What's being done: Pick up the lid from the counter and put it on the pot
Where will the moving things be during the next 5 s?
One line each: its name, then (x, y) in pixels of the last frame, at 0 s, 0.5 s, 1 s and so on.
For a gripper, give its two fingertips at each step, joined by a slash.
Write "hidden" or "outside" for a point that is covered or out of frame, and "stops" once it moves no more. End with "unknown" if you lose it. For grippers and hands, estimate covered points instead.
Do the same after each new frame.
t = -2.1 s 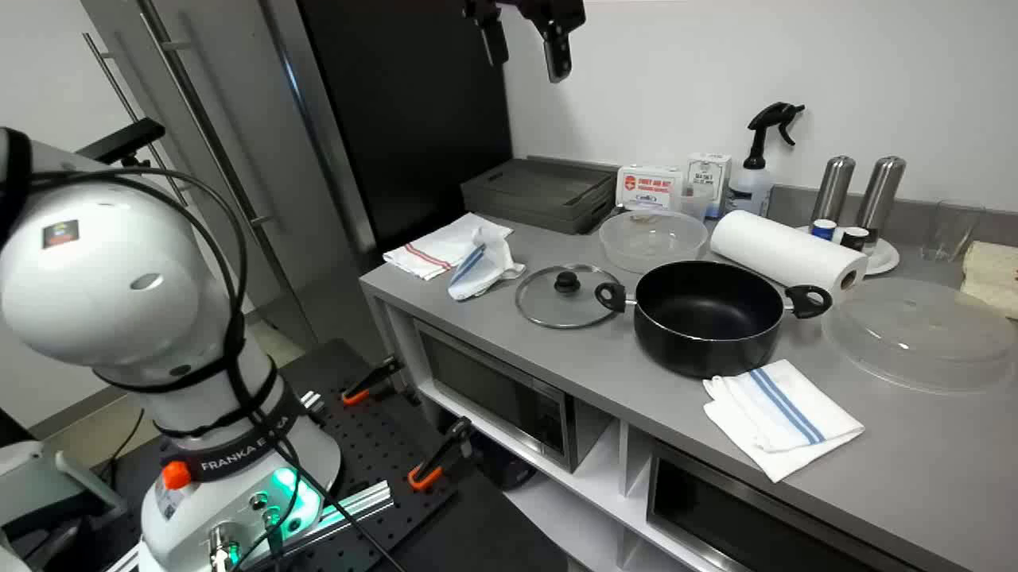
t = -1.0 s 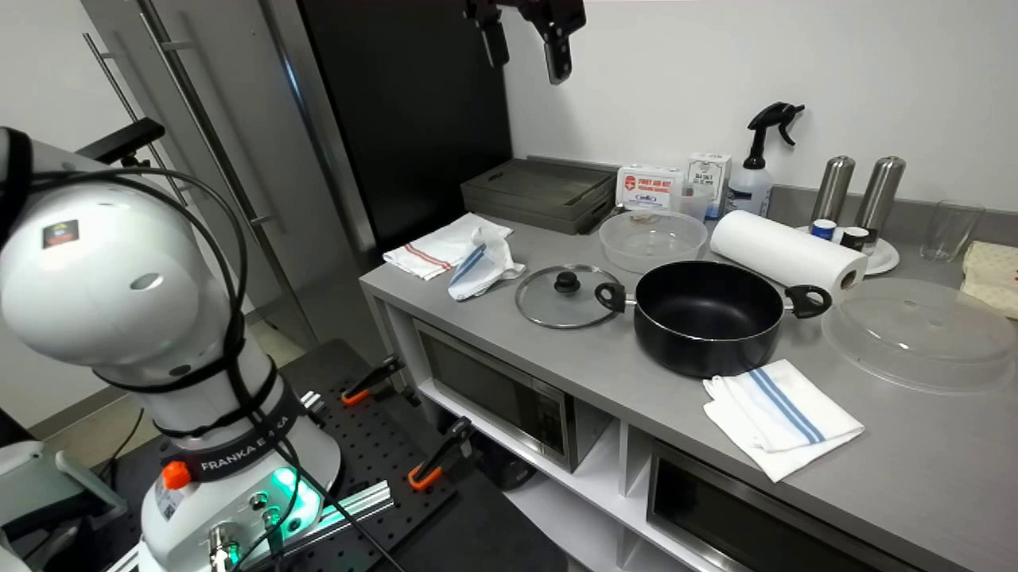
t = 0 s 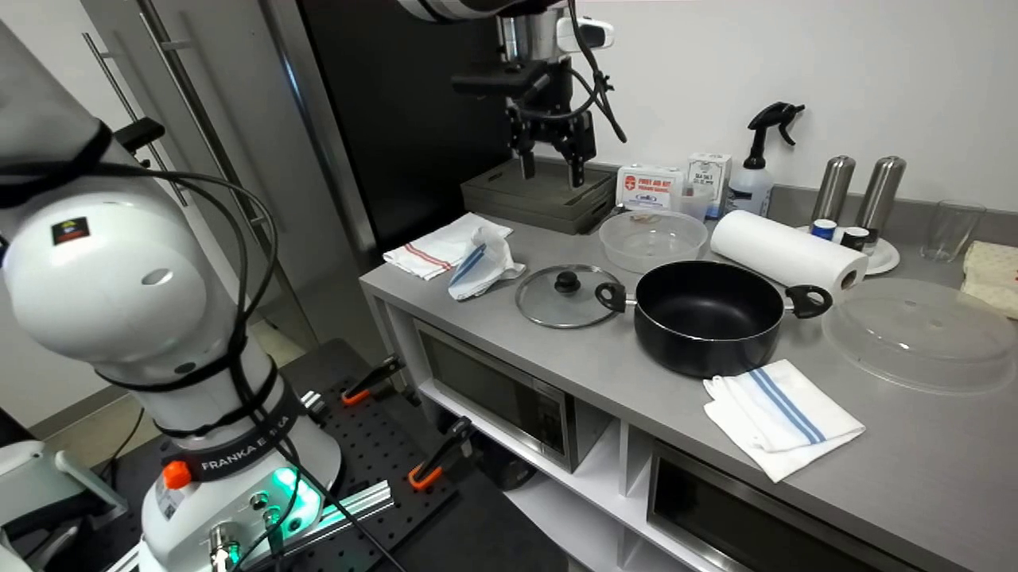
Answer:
gripper: (577, 188)/(534, 178) (584, 216)/(545, 209) (595, 233)/(558, 226) (589, 249)/(554, 242) (587, 267)/(553, 259) (588, 278)/(556, 269) (589, 285)/(557, 276) (584, 286)/(564, 280) stops

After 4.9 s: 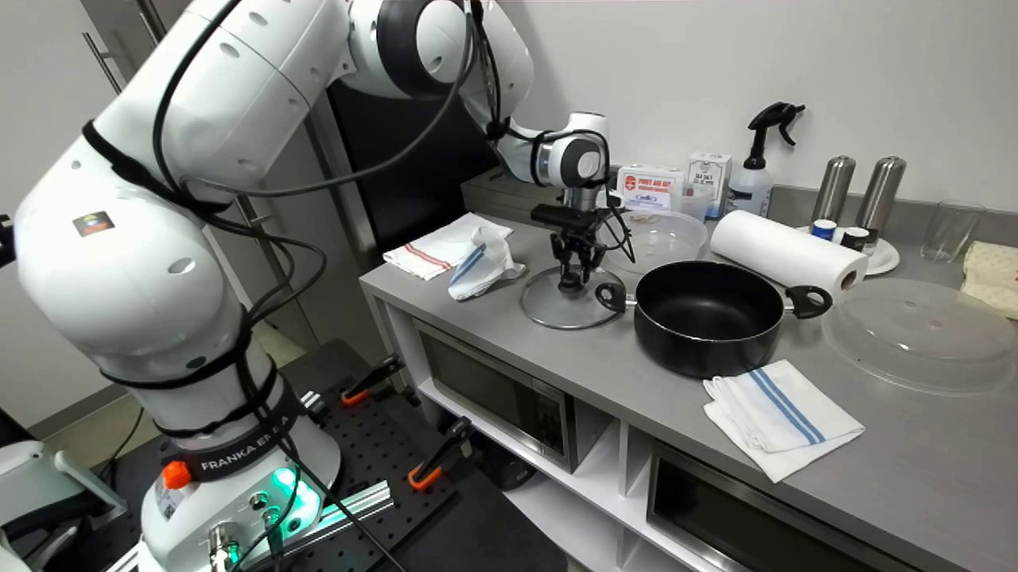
glass lid with black knob: (571, 296) (573, 298) (575, 299) (573, 299) (553, 286) (546, 251) (566, 210) (617, 200) (659, 202) (680, 218) (702, 235)
gripper: (583, 284)/(567, 279) (591, 288)/(563, 279) (588, 293)/(566, 285) (585, 291)/(568, 285) (560, 277)/(542, 272) (539, 241)/(521, 239) (571, 201)/(552, 199) (622, 189)/(602, 186) (662, 188)/(642, 184) (690, 202)/(672, 195) (705, 223)/(688, 213)

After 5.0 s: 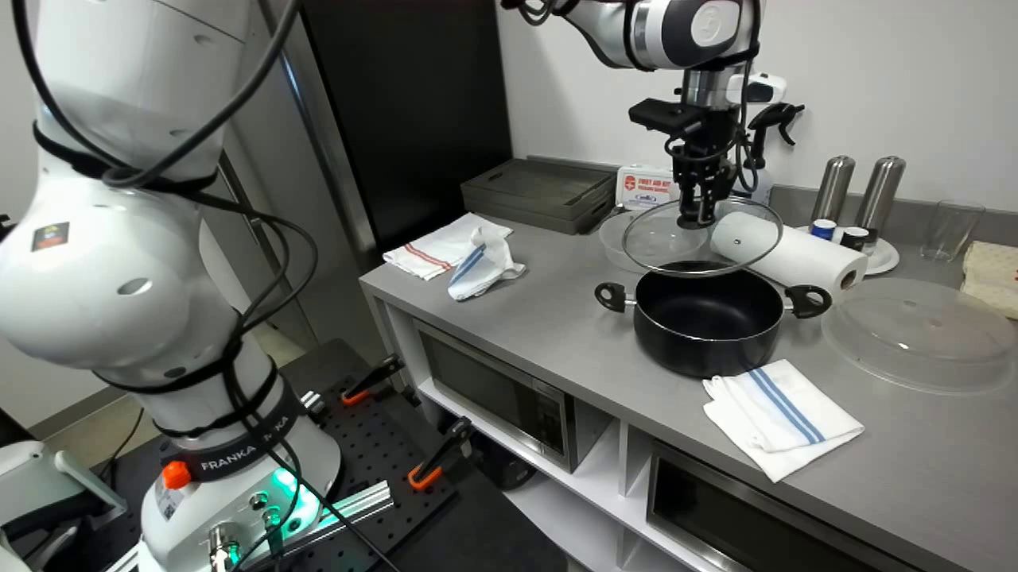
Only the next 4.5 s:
glass lid with black knob: (702, 235) (709, 256) (708, 276) (714, 285) (716, 292) (715, 294) (713, 293) stops
gripper: (705, 223)/(688, 213) (714, 244)/(698, 233) (710, 266)/(696, 255) (717, 277)/(702, 266) (723, 283)/(709, 271) (719, 286)/(705, 273) (716, 283)/(703, 270) (714, 284)/(700, 271) (711, 286)/(698, 273) (712, 288)/(693, 267)

